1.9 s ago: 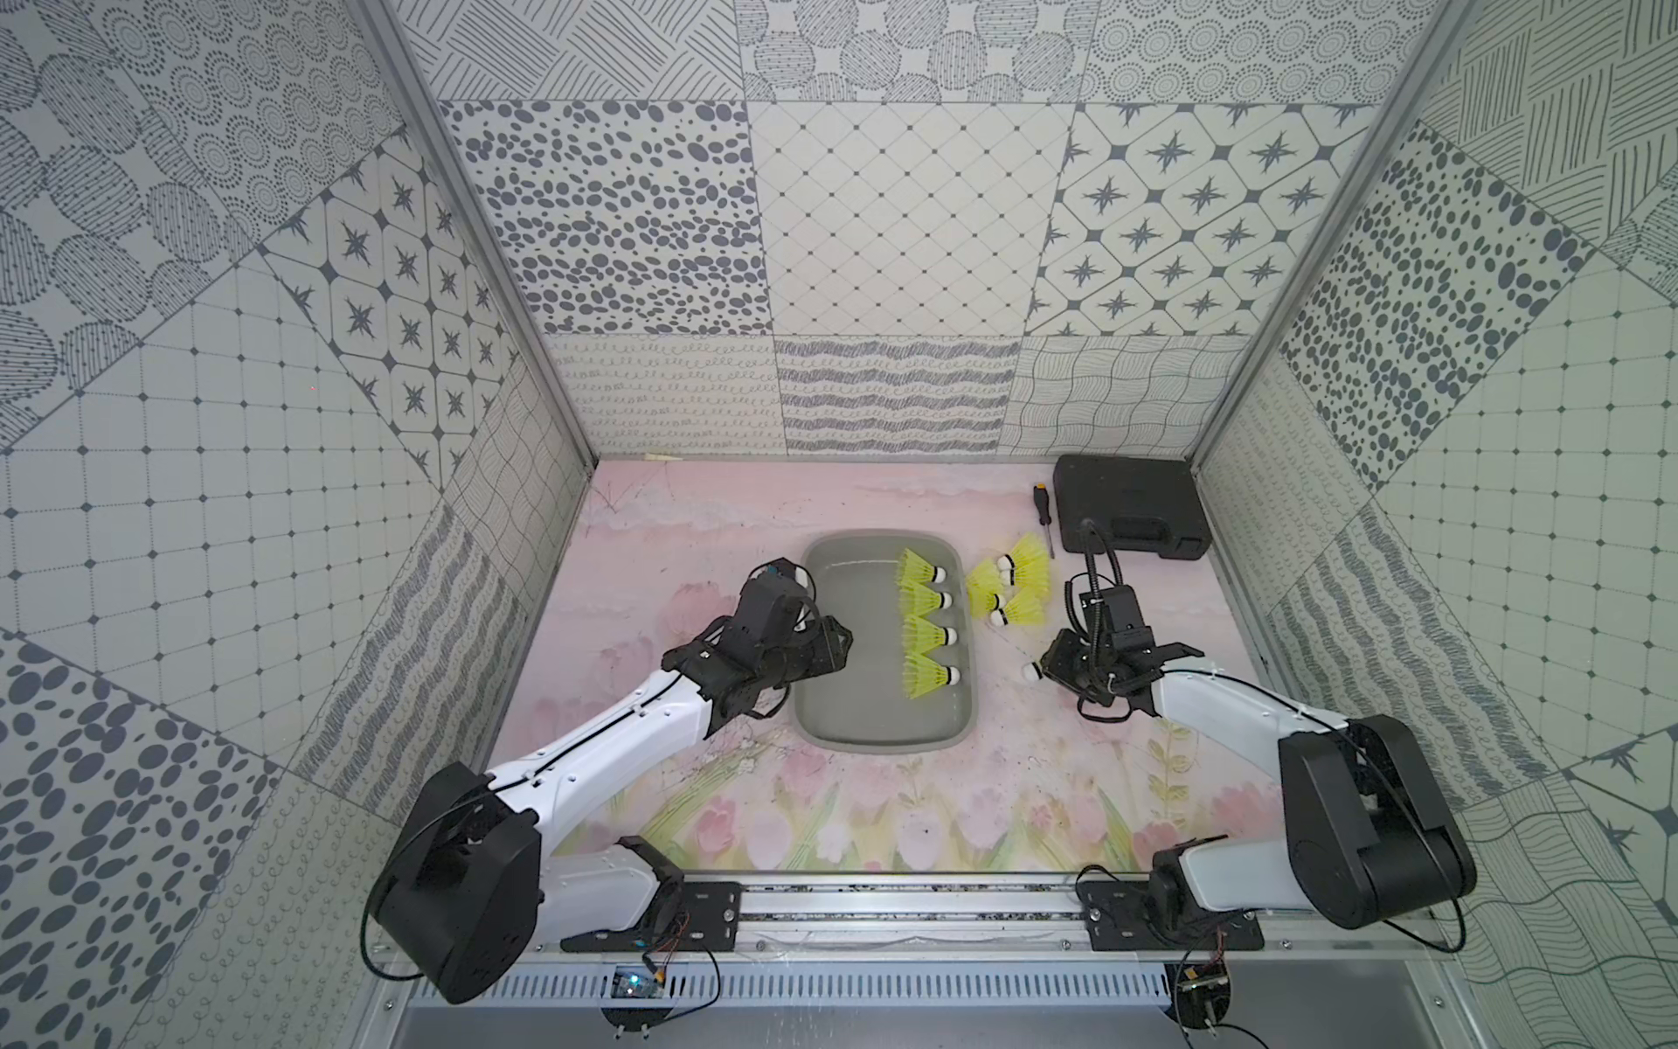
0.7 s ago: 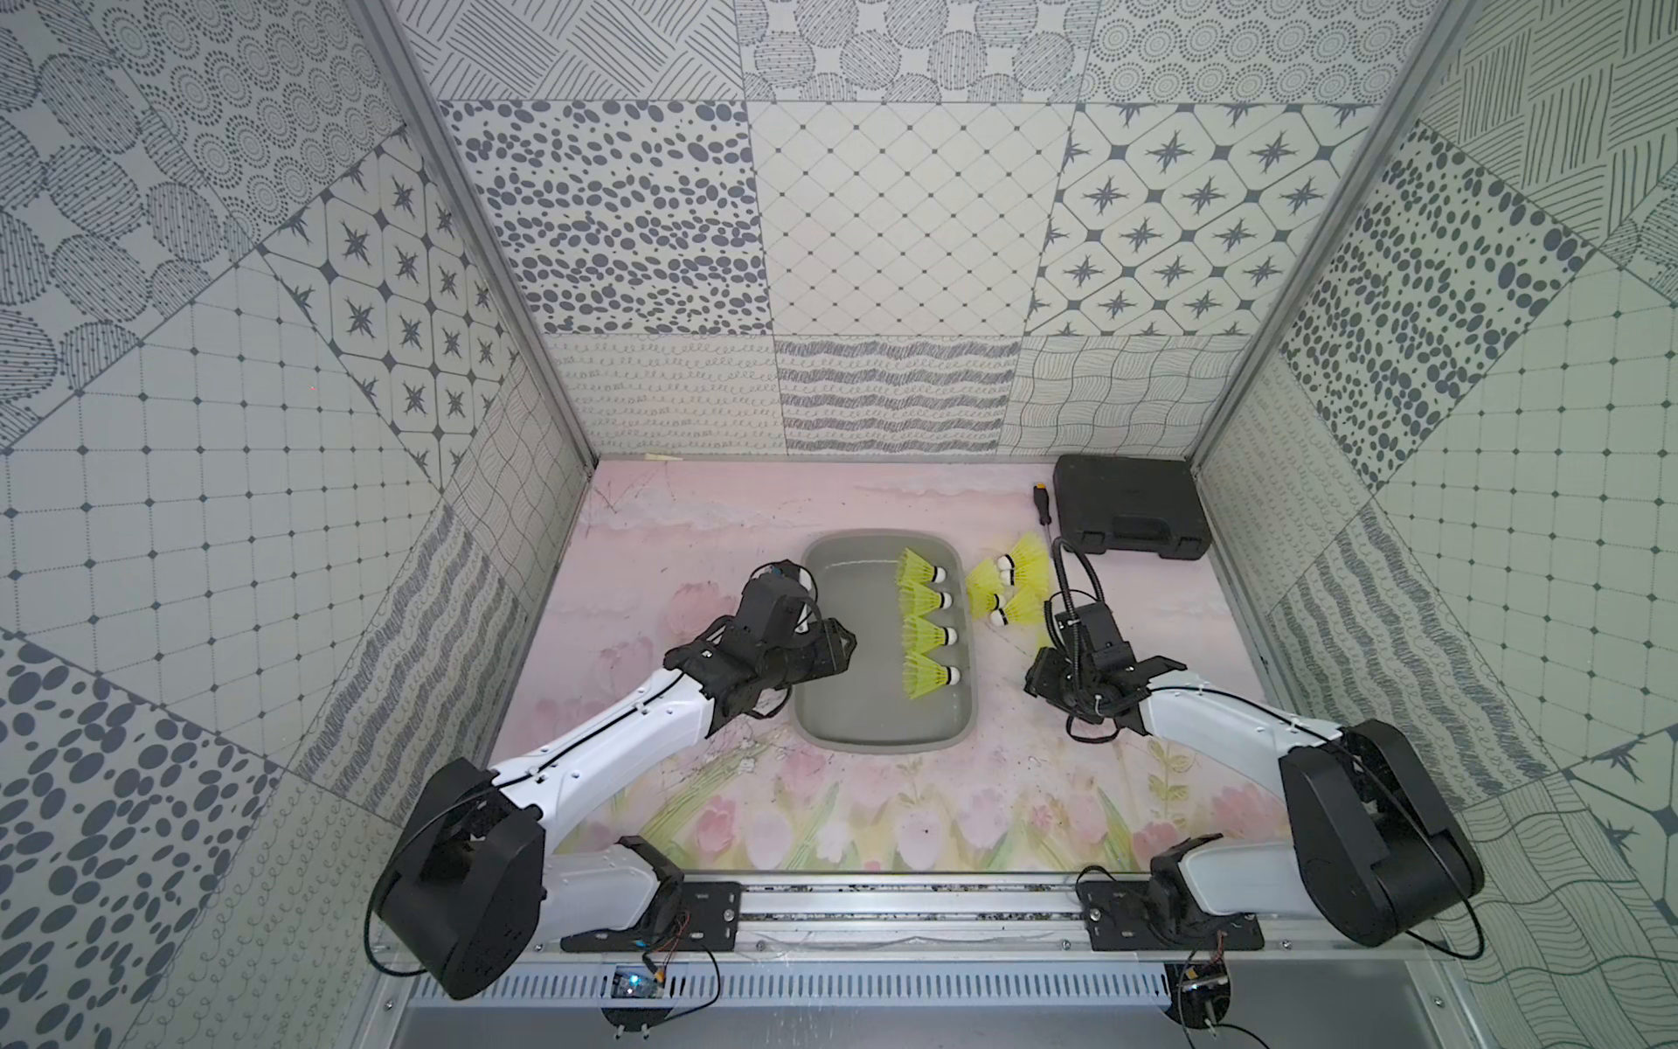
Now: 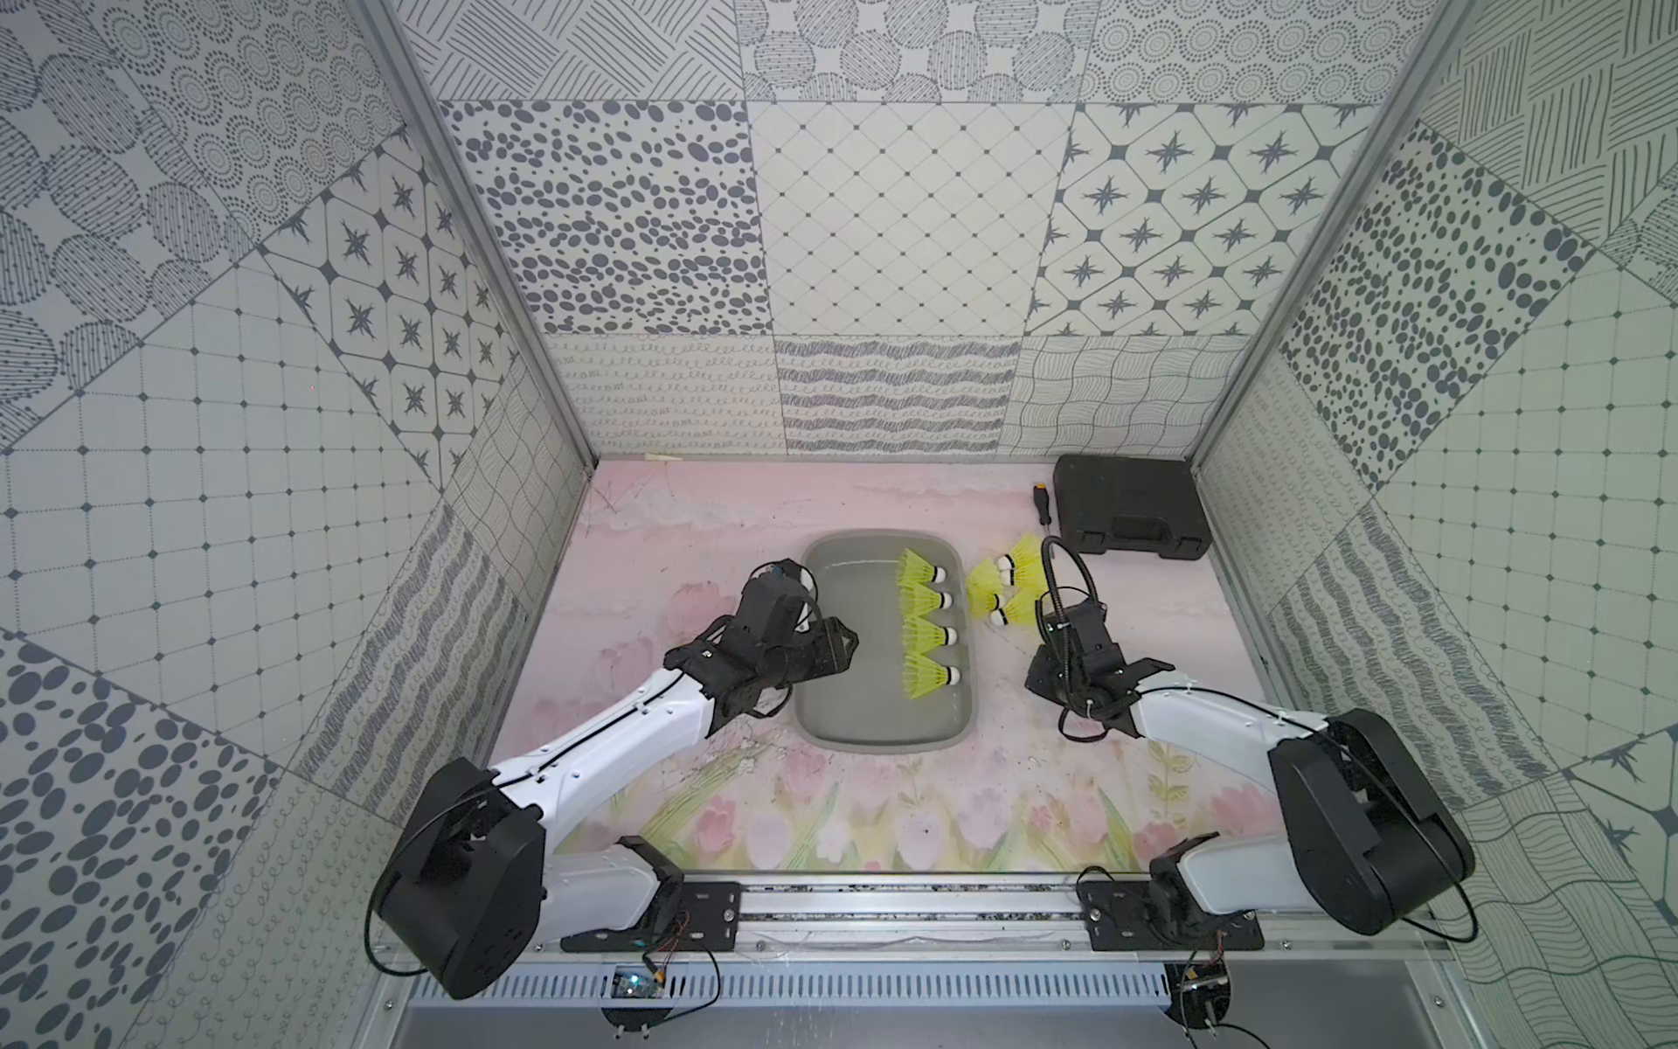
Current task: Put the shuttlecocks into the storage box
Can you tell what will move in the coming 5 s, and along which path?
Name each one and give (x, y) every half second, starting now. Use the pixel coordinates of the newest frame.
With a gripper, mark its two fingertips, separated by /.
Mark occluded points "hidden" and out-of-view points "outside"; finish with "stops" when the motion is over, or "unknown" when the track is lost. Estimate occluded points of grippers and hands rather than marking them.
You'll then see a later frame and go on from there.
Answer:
yellow shuttlecock: hidden (1030, 622) (971, 635) (932, 646) (926, 651) (925, 655) (920, 661) (911, 667) (907, 678) (914, 699) (922, 710)
robot's left gripper: (827, 646)/(855, 639) (849, 628)/(876, 626) (890, 603)/(913, 611) (908, 611)/(928, 626) (909, 633)/(926, 649) (916, 648)/(925, 656) (922, 650)/(923, 651) (901, 652)/(901, 652) (901, 668)/(901, 668) (908, 687)/(908, 687) (919, 699)/(919, 698)
robot's right gripper: (1038, 671)/(1053, 678) (1022, 642)/(1037, 642) (970, 656)/(980, 648) (932, 678)/(940, 669) (926, 681)/(934, 671) (926, 684)/(934, 675) (924, 687)/(948, 662) (956, 661)/(993, 644) (968, 659)/(1000, 658) (963, 671)/(988, 671) (960, 673)/(981, 674)

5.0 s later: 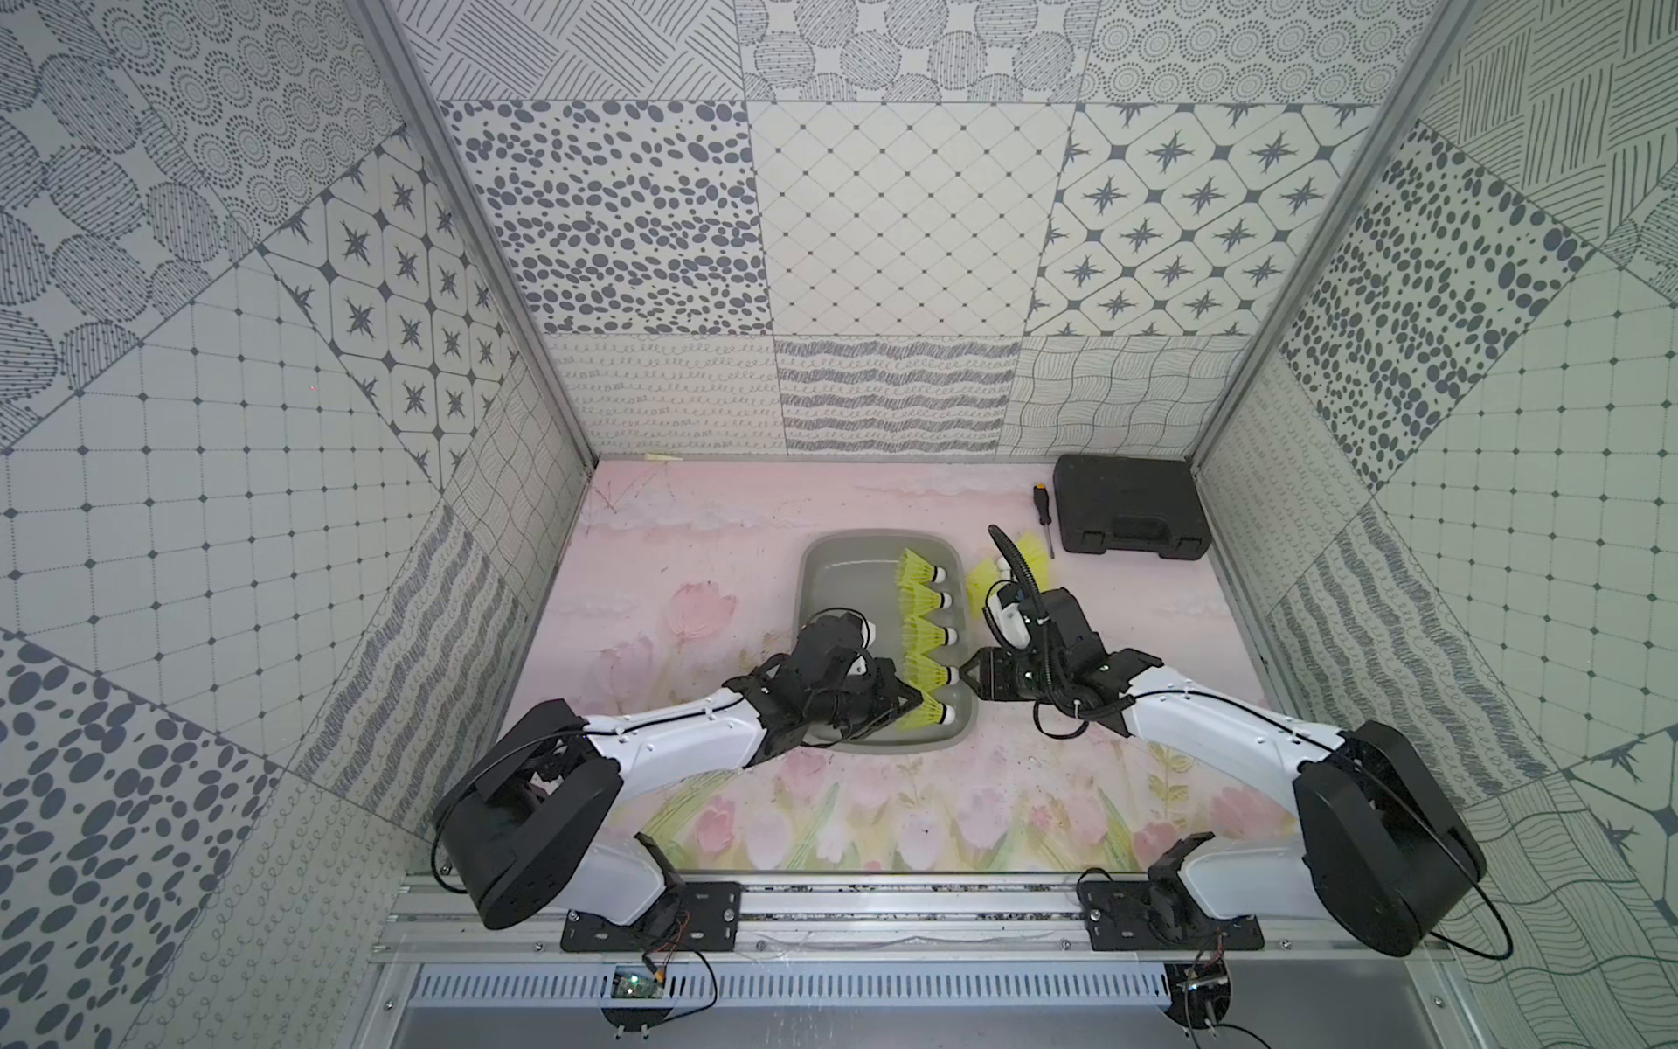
robot's left gripper: (920, 699)/(920, 699) (923, 704)/(923, 704) (923, 708)/(923, 707) (924, 708)/(928, 705) (915, 709)/(932, 699) (917, 708)/(924, 704) (914, 712)/(931, 702) (879, 665)/(903, 656) (805, 629)/(833, 621) (765, 618)/(797, 611) (758, 620)/(791, 614)
robot's right gripper: (959, 673)/(981, 674) (958, 674)/(978, 675) (958, 675)/(977, 675) (958, 675)/(977, 675) (958, 675)/(978, 676) (958, 675)/(978, 676) (959, 668)/(986, 669) (993, 641)/(1025, 646) (1009, 625)/(1040, 638) (1018, 627)/(1042, 653) (1009, 614)/(1030, 643)

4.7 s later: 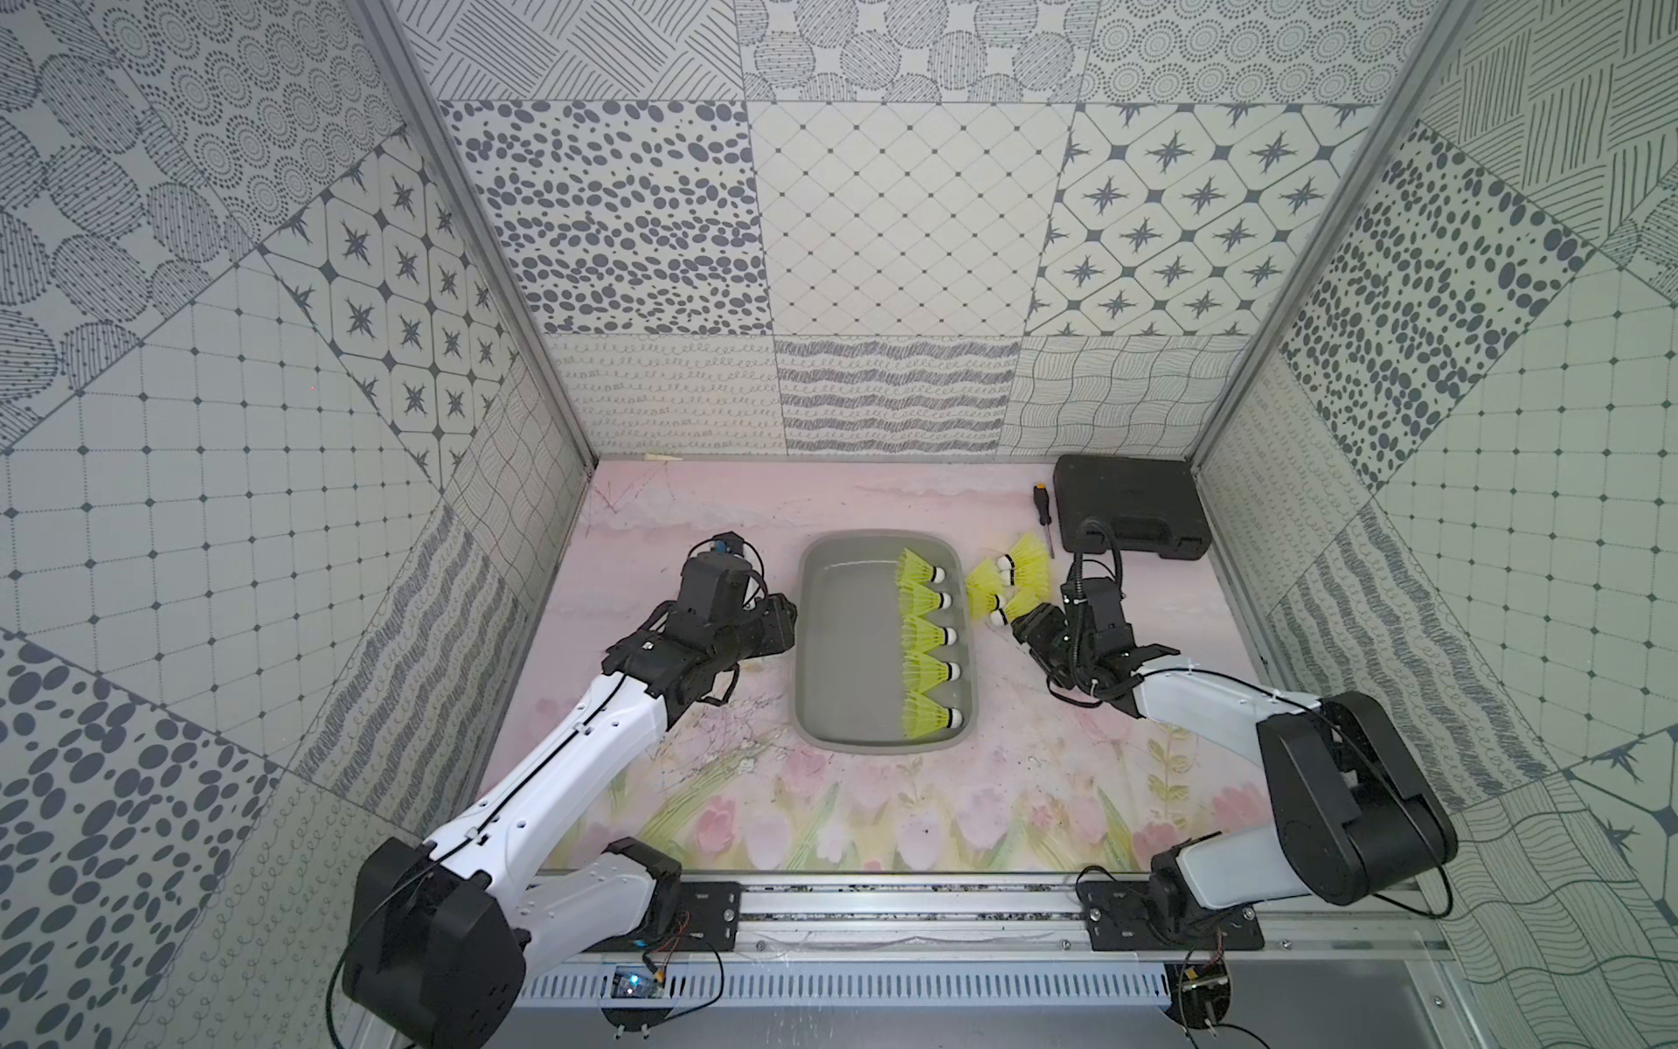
yellow shuttlecock: (1017, 608) (1017, 608) (1017, 609) (1025, 624) (1043, 661) (1046, 682) hidden hidden hidden hidden (963, 625)
robot's left gripper: (760, 617)/(793, 611) (758, 622)/(791, 616) (760, 625)/(793, 619) (758, 623)/(791, 618) (760, 625)/(792, 619) (761, 628)/(793, 623) (763, 630)/(794, 625) (765, 631)/(796, 626) (764, 633)/(796, 628) (779, 626)/(809, 622) (843, 587)/(868, 589)
robot's right gripper: (1015, 622)/(1037, 649) (1008, 609)/(1028, 638) (1009, 601)/(1024, 625) (1019, 613)/(1029, 625) (1029, 668)/(1045, 677) (1022, 679)/(1059, 694) (1024, 687)/(1061, 701) (1023, 691)/(1053, 702) (1025, 696)/(1045, 702) (1010, 672)/(1027, 672) (955, 650)/(967, 640)

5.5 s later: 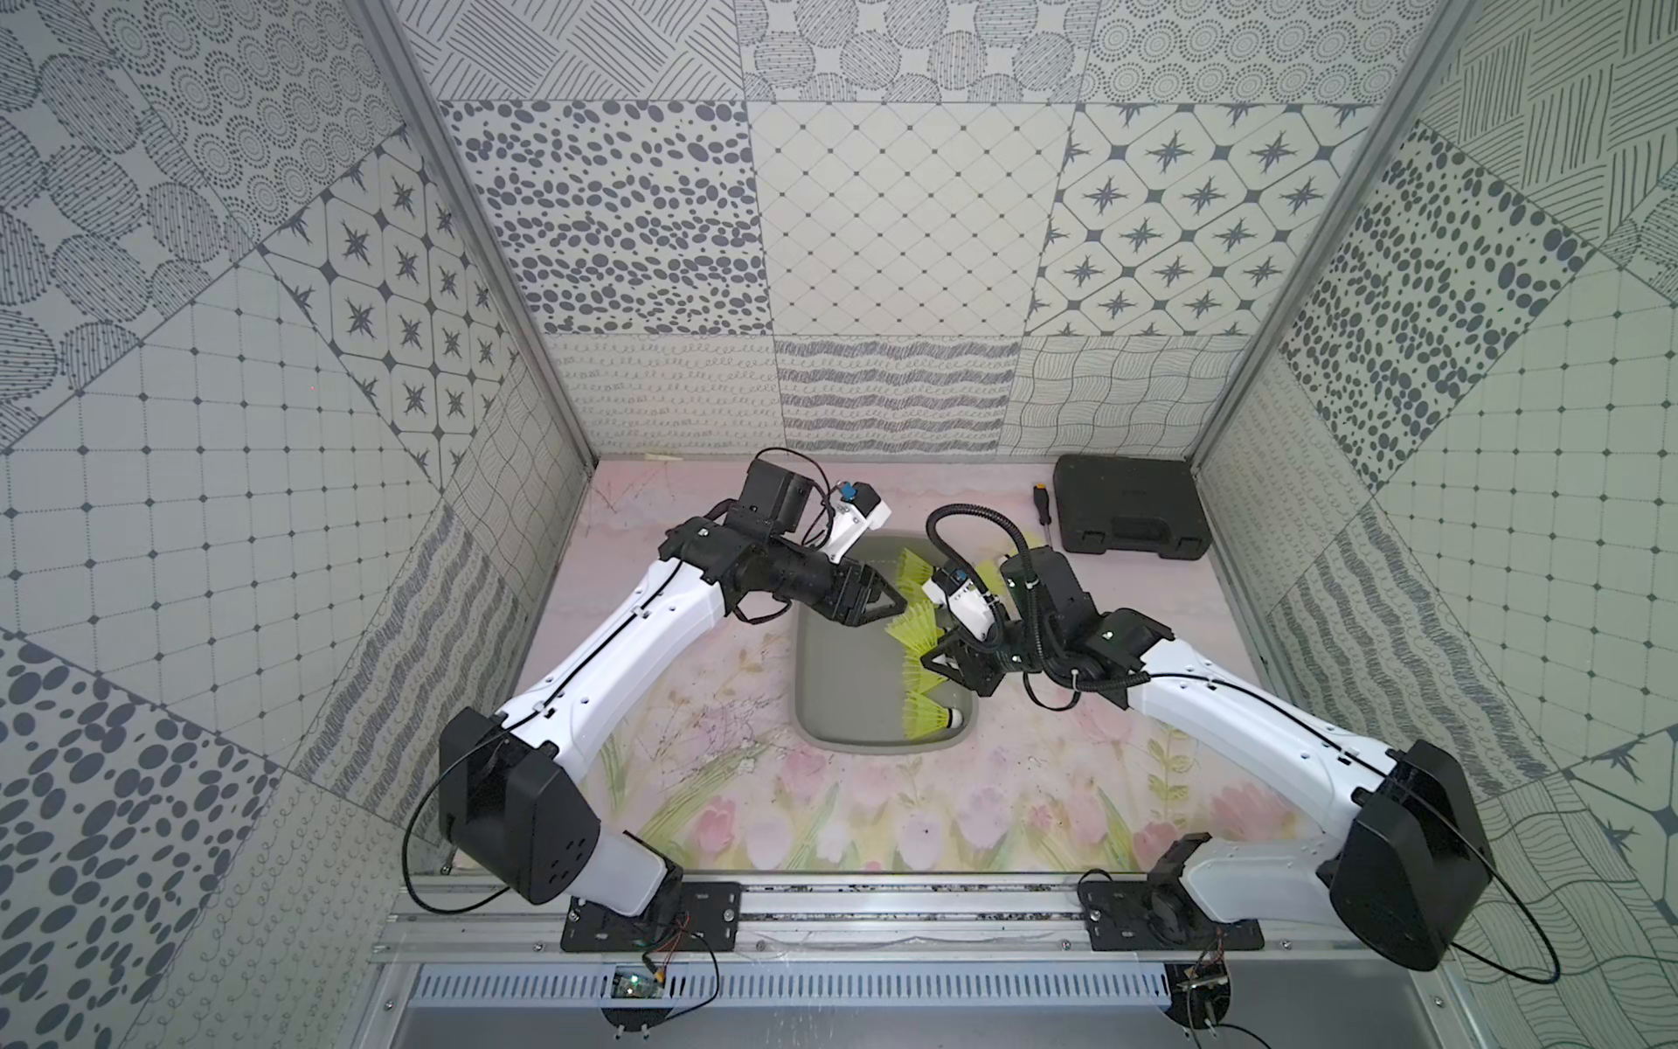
yellow shuttlecock: (918, 629) (915, 637) (912, 640) (907, 645) (891, 629) (866, 606) (852, 590) (846, 577) stops
robot's left gripper: (881, 595)/(904, 607) (889, 620)/(908, 633) (895, 633)/(907, 642) (902, 640)/(902, 640) (884, 620)/(885, 620) (857, 593)/(857, 593) (851, 577)/(851, 577) (849, 567)/(849, 567) stops
robot's right gripper: (922, 663)/(931, 652) (914, 670)/(922, 659) (910, 672)/(918, 660) (906, 671)/(931, 643) (940, 629)/(981, 607) (965, 610)/(1012, 595) stops

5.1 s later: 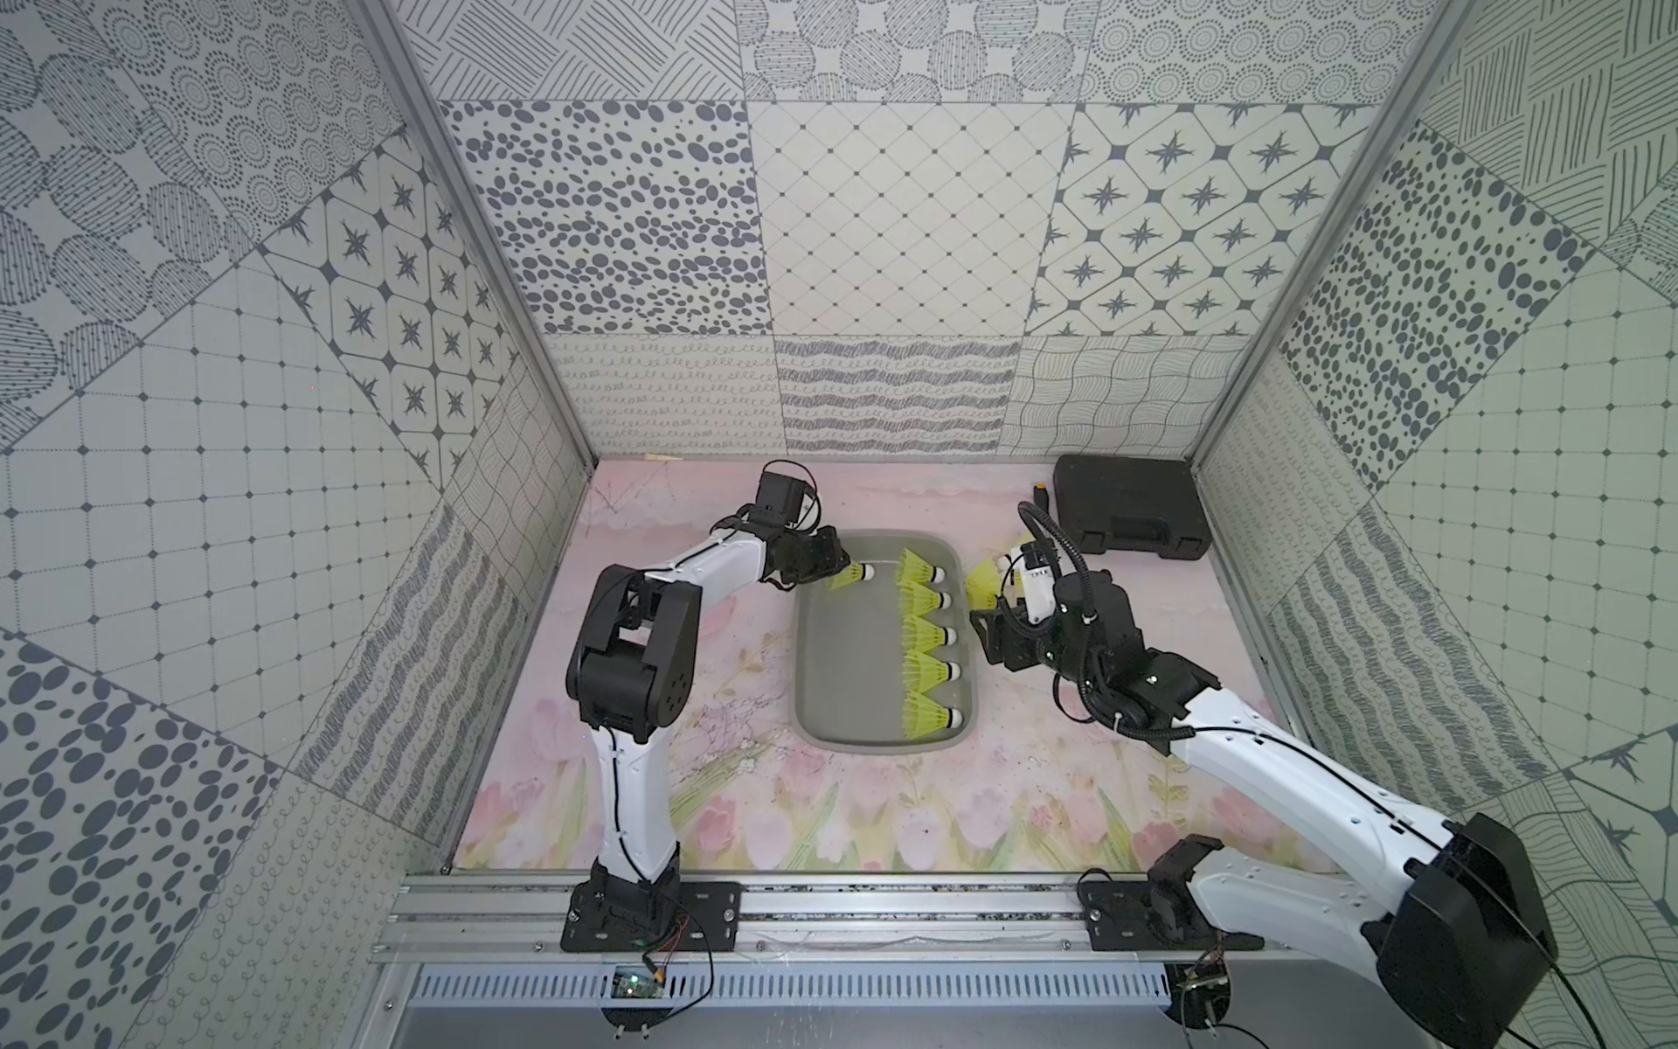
yellow shuttlecock: (989, 580) (989, 580) (989, 580) (989, 580) (989, 580) (989, 581) (989, 582) (990, 597) (991, 613) (1002, 629) (1017, 643)
robot's left gripper: (841, 564)/(850, 561) (841, 562)/(852, 558) (836, 566)/(855, 560) (831, 560)/(854, 554) (809, 556)/(834, 551) (783, 575)/(810, 570) (778, 587)/(805, 580) stops
robot's right gripper: (973, 614)/(1018, 603) (974, 618)/(1019, 607) (975, 617)/(1021, 607) (980, 615)/(1026, 609) (982, 610)/(1023, 614) (986, 599)/(1014, 606) (987, 593)/(1006, 600) (984, 582)/(1004, 590) (996, 602)/(1018, 610) (1023, 637)/(1046, 645) (1026, 626)/(1053, 634)

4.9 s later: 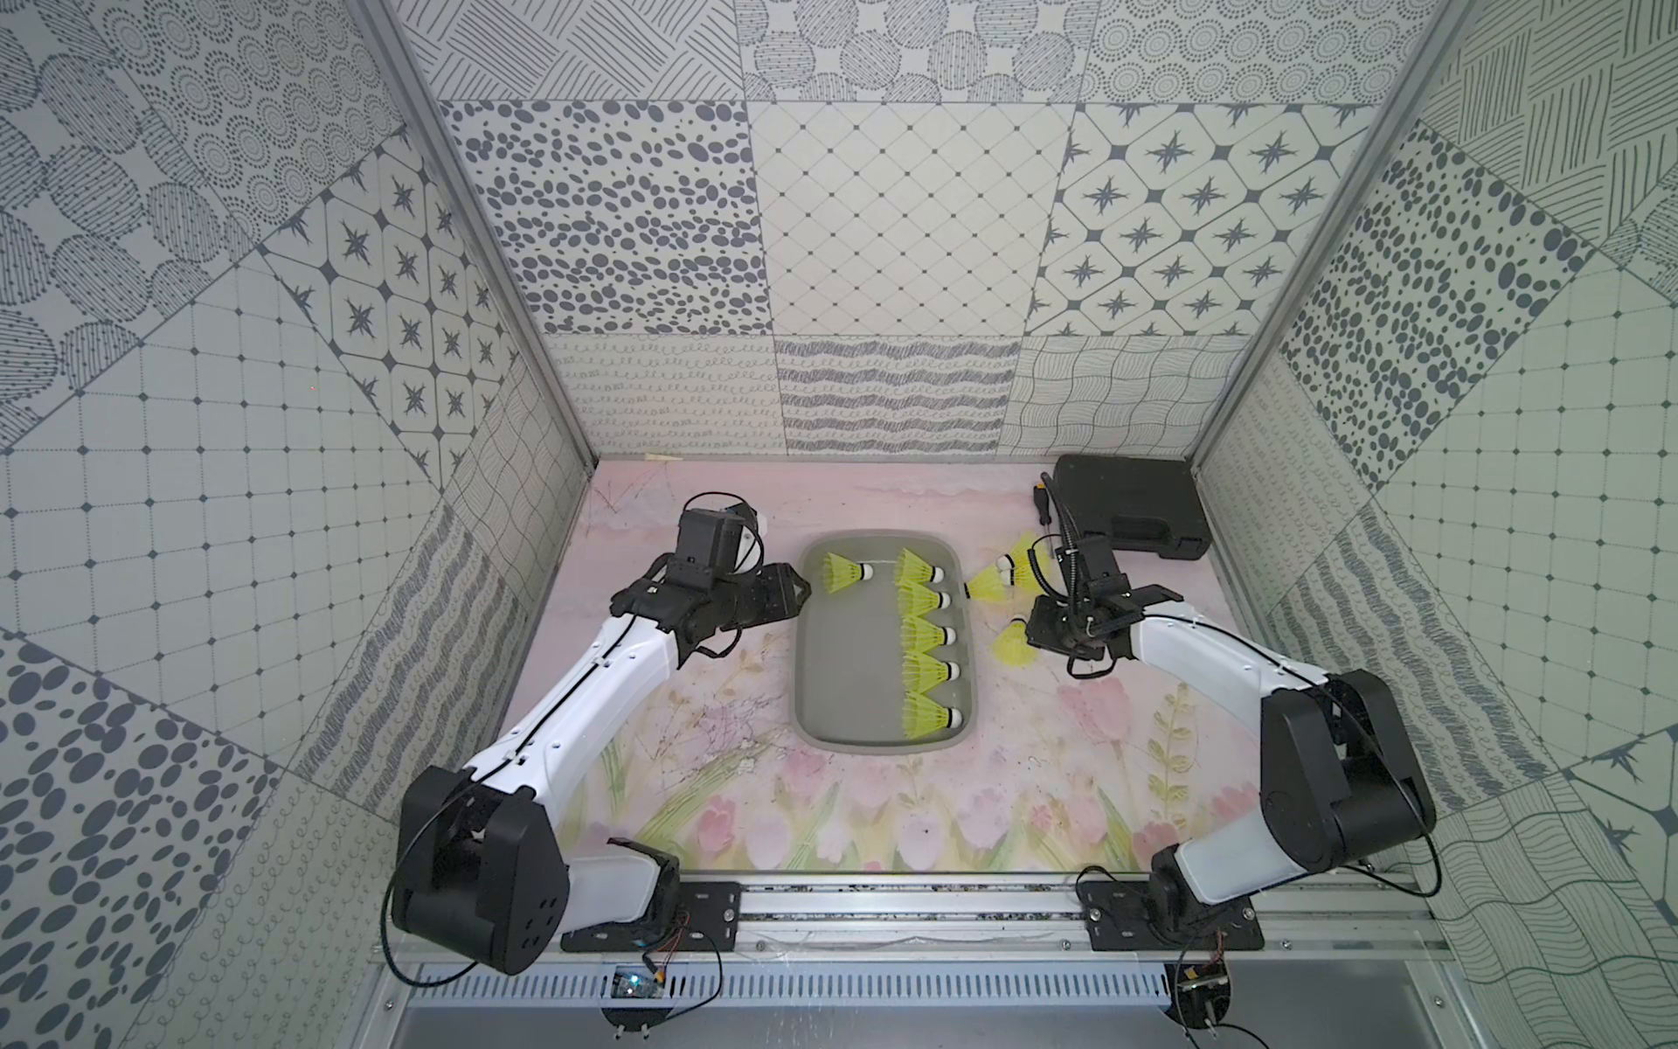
yellow shuttlecock: (1017, 643) (1017, 643) (1017, 643) (1017, 627) hidden (1038, 677) (1036, 681) (1036, 682) hidden hidden hidden
robot's right gripper: (1028, 629)/(1054, 637) (1026, 626)/(1062, 628) (1011, 652)/(1046, 646) (1026, 630)/(1033, 629) (1071, 663)/(1077, 663) (1059, 676)/(1075, 678) (1021, 631)/(1061, 636) (1061, 673)/(1100, 681) (1044, 702)/(1087, 708) (1027, 674)/(1066, 677) (1034, 679)/(1059, 684)

